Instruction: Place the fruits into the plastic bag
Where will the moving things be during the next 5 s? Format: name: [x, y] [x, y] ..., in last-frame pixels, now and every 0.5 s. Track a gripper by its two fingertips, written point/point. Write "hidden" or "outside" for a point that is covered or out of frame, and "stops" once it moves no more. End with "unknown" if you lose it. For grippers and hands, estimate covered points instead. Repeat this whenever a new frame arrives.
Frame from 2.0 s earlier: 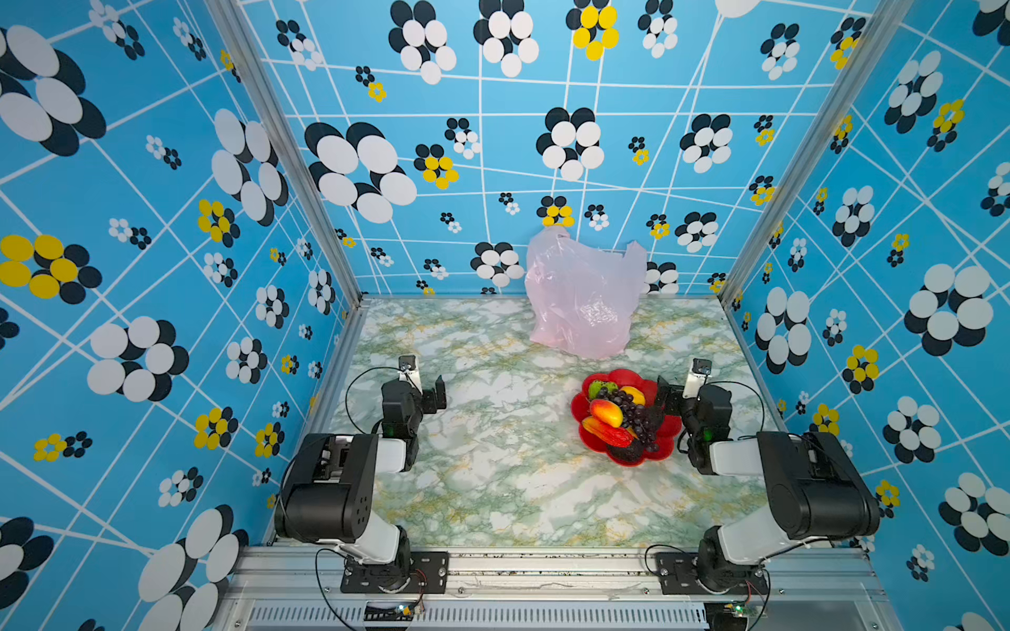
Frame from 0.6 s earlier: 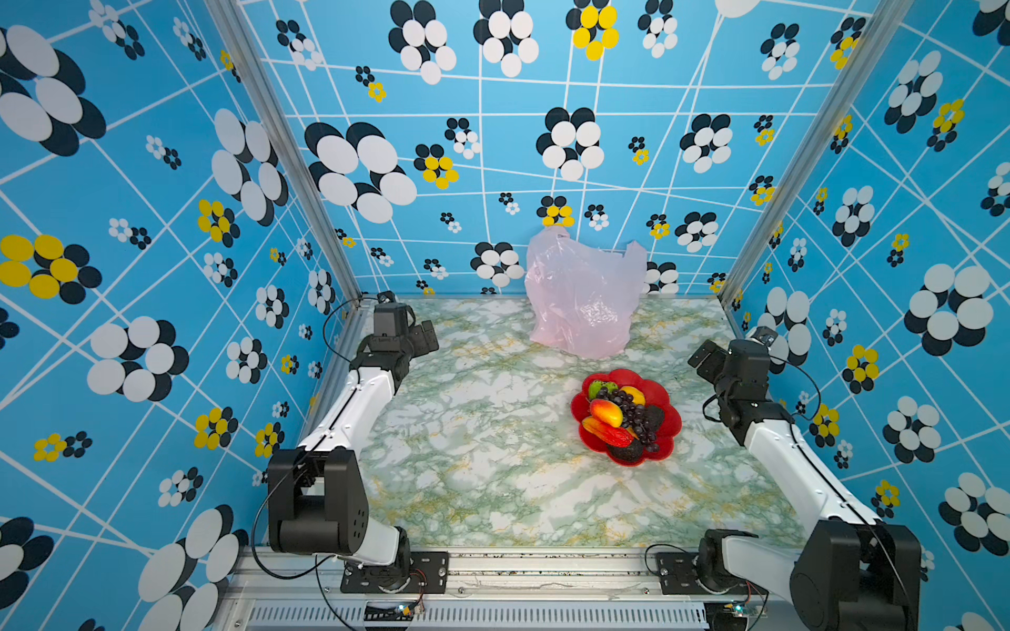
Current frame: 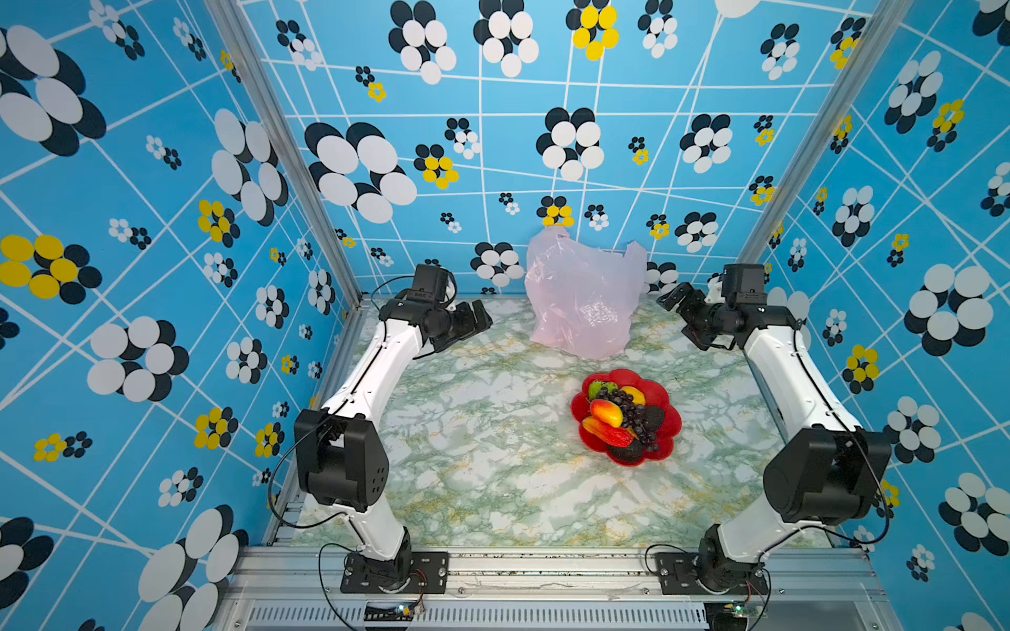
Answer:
red flower-shaped plate: [625, 416] [625, 416] [625, 416] [624, 416] [622, 416] [604, 418] [581, 421] [554, 426] [535, 428] [508, 429] [507, 429]
yellow-red mango: [606, 412] [606, 412] [606, 412] [605, 413] [603, 413] [585, 416] [563, 423] [508, 428] [489, 429] [462, 437] [460, 435]
dark grape bunch: [631, 413] [631, 413] [631, 413] [630, 413] [628, 413] [611, 415] [585, 416] [549, 421] [529, 424] [502, 424] [501, 424]
red strawberry-like fruit: [617, 437] [617, 437] [617, 437] [617, 437] [615, 437] [598, 440] [576, 445] [532, 453] [510, 454] [486, 457] [485, 457]
yellow lemon: [631, 396] [631, 396] [631, 396] [629, 396] [625, 396] [608, 396] [582, 399] [555, 404] [538, 405] [510, 407] [509, 407]
dark avocado: [628, 450] [628, 450] [628, 450] [628, 450] [628, 450] [612, 450] [590, 454] [557, 457] [537, 459] [513, 459] [512, 459]
dark brown fruit: [653, 418] [653, 418] [653, 418] [651, 416] [649, 415] [631, 413] [606, 415] [579, 421] [560, 423] [533, 421] [532, 421]
robot's left gripper: [458, 337]/[491, 320] [498, 316]/[526, 295] [529, 347]/[560, 329] [549, 383]/[581, 367] [551, 399]/[582, 382] [543, 405]/[574, 387] [512, 409]/[543, 389] [482, 415]/[513, 393] [462, 427]/[491, 404] [452, 432]/[483, 410] [437, 425]/[468, 402]
robot's right gripper: [659, 301]/[682, 329] [647, 300]/[670, 330] [661, 368]/[690, 397] [651, 394]/[679, 423] [646, 387]/[672, 416] [627, 387]/[654, 414] [601, 388]/[629, 414] [573, 397]/[602, 422] [555, 399]/[584, 424] [530, 392]/[559, 417] [567, 366]/[598, 389]

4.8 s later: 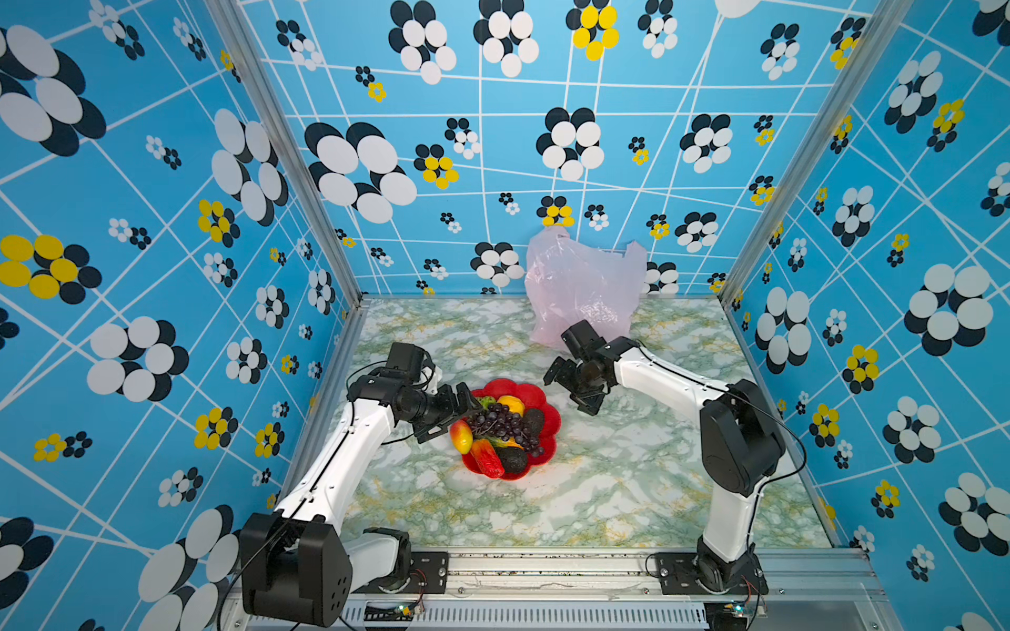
pink plastic bag: [584, 293] [584, 293] [584, 293] [581, 294] [575, 302] [569, 314] [578, 335] [609, 367] [626, 385] [622, 382] [621, 376]
robot's left gripper: [448, 428]/[481, 408] [445, 421]/[472, 396] [462, 414]/[488, 390] [464, 405]/[491, 380] [456, 383]/[485, 359] [448, 387]/[477, 363] [450, 385]/[479, 361] [488, 358]/[515, 336] [510, 359]/[536, 333] [540, 334]/[569, 315] [526, 349]/[558, 334]
robot's right gripper: [547, 384]/[578, 407] [580, 338]/[612, 360] [585, 321]/[616, 343] [584, 313]/[614, 334] [615, 266]/[643, 292] [599, 305]/[626, 324] [633, 371]/[634, 371] [666, 380]/[677, 382] [671, 377]/[702, 383] [647, 357]/[685, 361] [644, 345]/[645, 345]

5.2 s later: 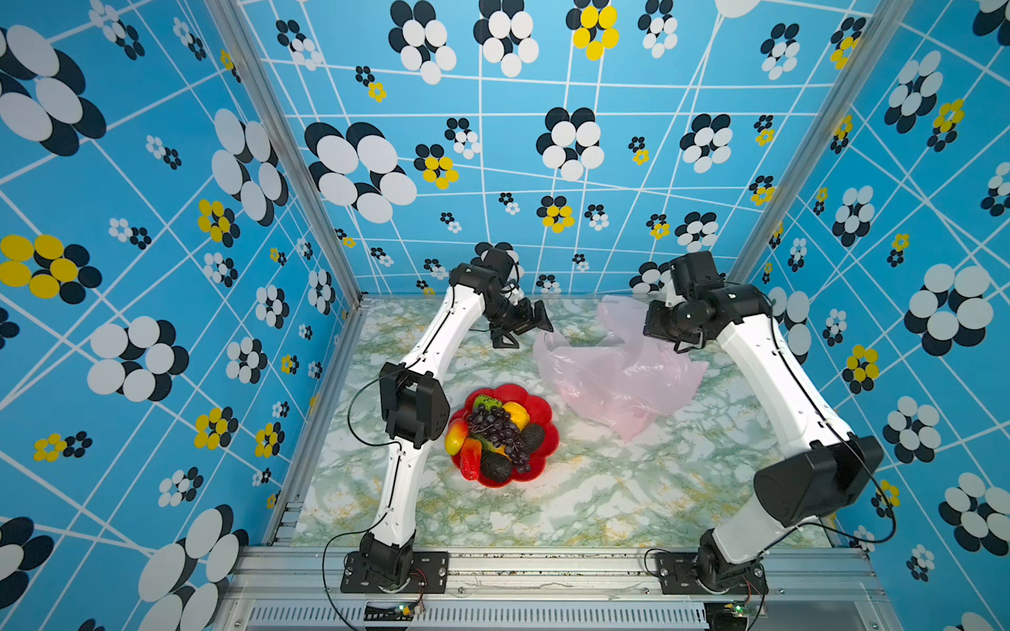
pink plastic bag: [620, 374] [626, 380] [632, 387] [629, 384] [603, 355] [573, 330] [563, 326] [569, 330] [572, 330] [577, 323] [572, 312]
robot's left gripper: [521, 345]/[553, 329] [529, 354]/[561, 340] [544, 359]/[567, 349] [558, 360]/[559, 360] [529, 271]/[530, 271] [585, 312]/[586, 312] [592, 338]/[593, 338] [594, 356]/[595, 356] [594, 358]/[595, 358] [582, 357]/[583, 357] [516, 313]/[517, 313]
robot's right gripper: [652, 329]/[653, 329] [654, 352]/[655, 353] [653, 350]/[654, 351] [653, 353]/[654, 353] [650, 320]/[665, 327] [657, 345]/[687, 361] [641, 335]/[670, 359] [622, 288]/[650, 316] [626, 318]/[656, 341] [633, 328]/[649, 340] [647, 306]/[648, 306]

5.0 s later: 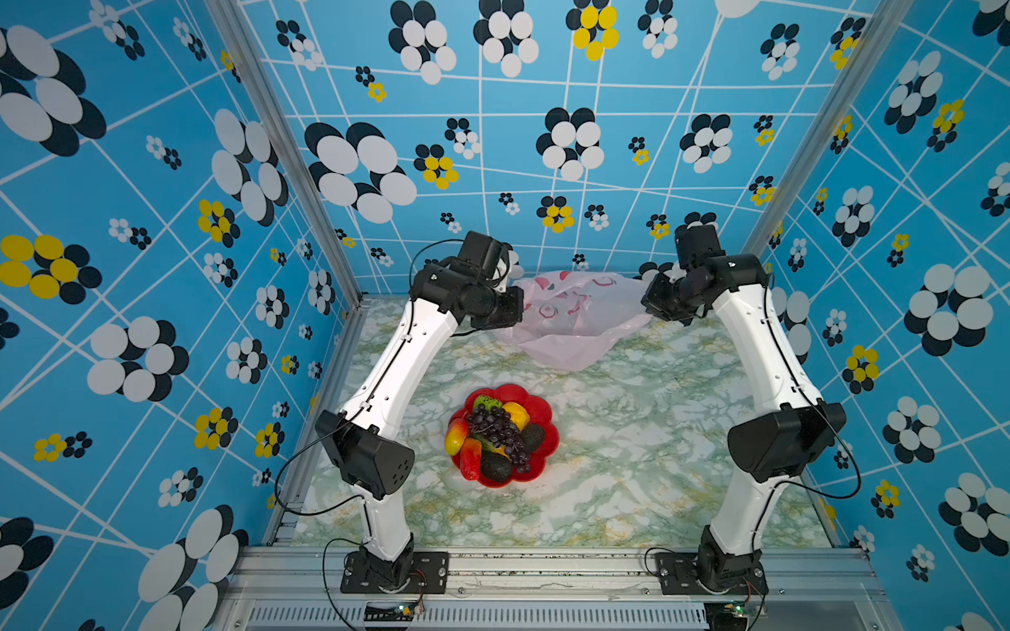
pink plastic bag: [573, 315] [559, 267] [530, 265] [499, 301] [485, 336] [442, 315] [414, 350] [426, 346] [435, 345] stops
robot's left gripper: [521, 317]/[522, 316] [478, 275]/[478, 274] [467, 212]/[468, 212] [444, 344]/[444, 344] [424, 358]/[425, 358] [365, 304]/[366, 304] [405, 423]/[406, 422] [417, 413]/[419, 410] [426, 406]/[427, 404] stops
robot's right gripper: [647, 310]/[648, 310] [629, 252]/[630, 252] [671, 178]/[672, 178] [565, 322]/[566, 323] [530, 318]/[531, 318] [515, 249]/[516, 249] [505, 339]/[506, 339] [520, 319]/[532, 322] [549, 327]/[577, 333] [501, 416]/[533, 417] [472, 458]/[506, 455]

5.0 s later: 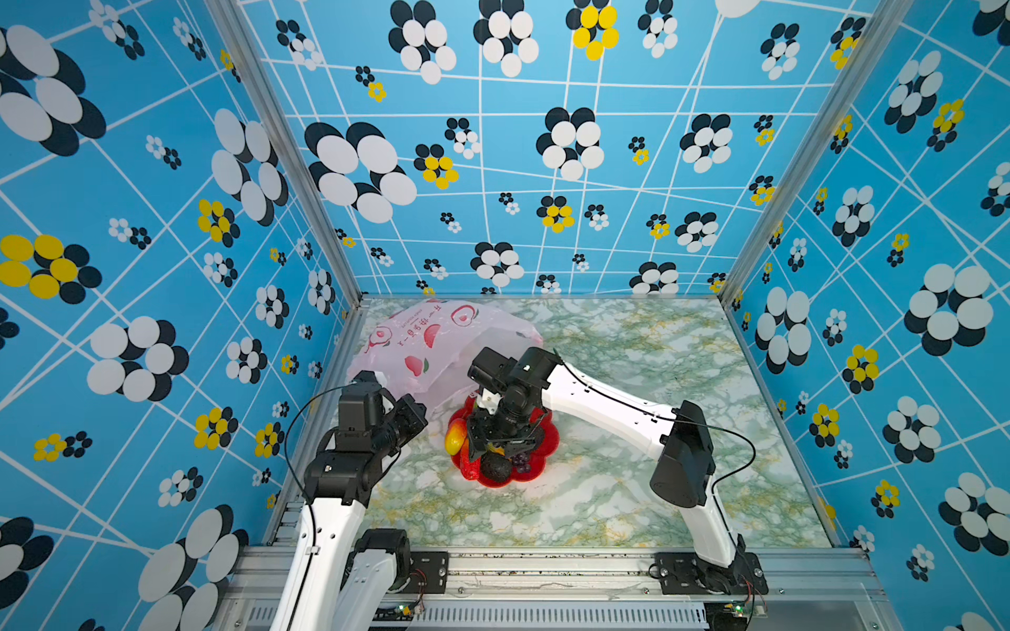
red flower-shaped plate: [503, 434] [503, 434] [503, 434] [503, 434] [503, 434] [503, 434] [504, 433] [519, 428] [554, 416] [571, 412] [573, 412]
yellow-red mango: [456, 435] [456, 435] [456, 435] [456, 435] [456, 435] [456, 435] [457, 433] [474, 424] [513, 406] [530, 401] [532, 401]
dark grape bunch: [497, 431] [497, 431] [497, 431] [497, 431] [497, 431] [497, 431] [498, 429] [515, 422] [551, 409] [568, 406] [570, 405]
red strawberry-like fruit: [470, 457] [470, 457] [470, 457] [470, 457] [470, 457] [470, 457] [471, 456] [486, 448] [522, 433] [538, 428] [540, 428]
yellow lemon: hidden hidden hidden [514, 415] [514, 415] [514, 415] [515, 414] [531, 408] [568, 399] [585, 395] [587, 394]
dark avocado: [496, 465] [496, 465] [496, 465] [496, 465] [496, 465] [496, 465] [496, 464] [511, 457] [545, 445] [560, 439] [562, 439]
dark brown fruit: [532, 435] [532, 435] [532, 435] [532, 435] [532, 435] [532, 435] [532, 434] [547, 429] [581, 422] [599, 420] [601, 420]
robot's right gripper: [471, 459]/[505, 457] [461, 473]/[491, 469] [463, 463]/[494, 459] [532, 439]/[562, 441] [548, 436]/[565, 439] [552, 439]/[559, 440] [551, 438]/[554, 439] [562, 431]/[564, 431] [599, 424]/[601, 425] [627, 423]/[649, 430] [566, 364]/[597, 373]

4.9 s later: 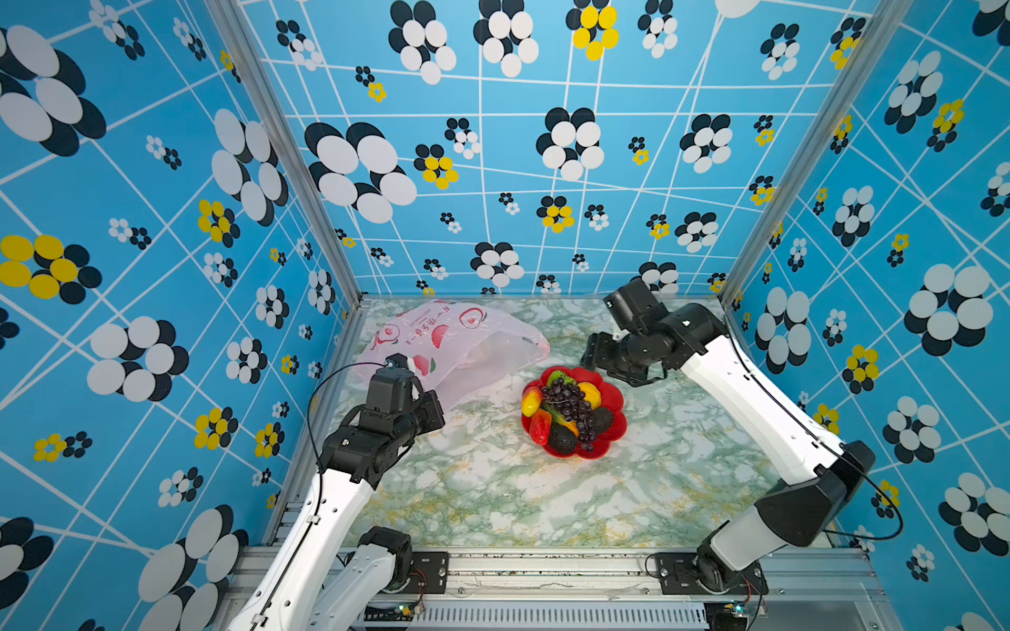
pink plastic bag: [448, 352] [443, 346] [441, 342] [442, 342] [442, 342] [442, 342] [442, 342] [442, 342] [439, 344] [437, 344] [427, 345]
yellow-red mango: [532, 401] [532, 401] [532, 401] [532, 401] [530, 401] [533, 399] [533, 388] [525, 366] [483, 363] [472, 360] [463, 358]
robot's left gripper: [434, 404]/[437, 403] [443, 391]/[444, 390] [445, 391]/[446, 391] [445, 390]/[446, 390] [445, 390]/[446, 390] [445, 390]/[446, 390] [445, 390]/[446, 390] [447, 390]/[448, 390] [449, 391]/[450, 391] [460, 394]/[461, 394] [466, 394]/[467, 394]
robot's right gripper: [582, 363]/[612, 373] [526, 380]/[556, 385] [520, 391]/[550, 396] [518, 396]/[545, 401] [518, 400]/[542, 404] [526, 404]/[542, 407] [530, 395]/[546, 399] [514, 365]/[530, 370] [462, 360]/[475, 366] [460, 361]/[472, 369] [452, 346]/[465, 360]

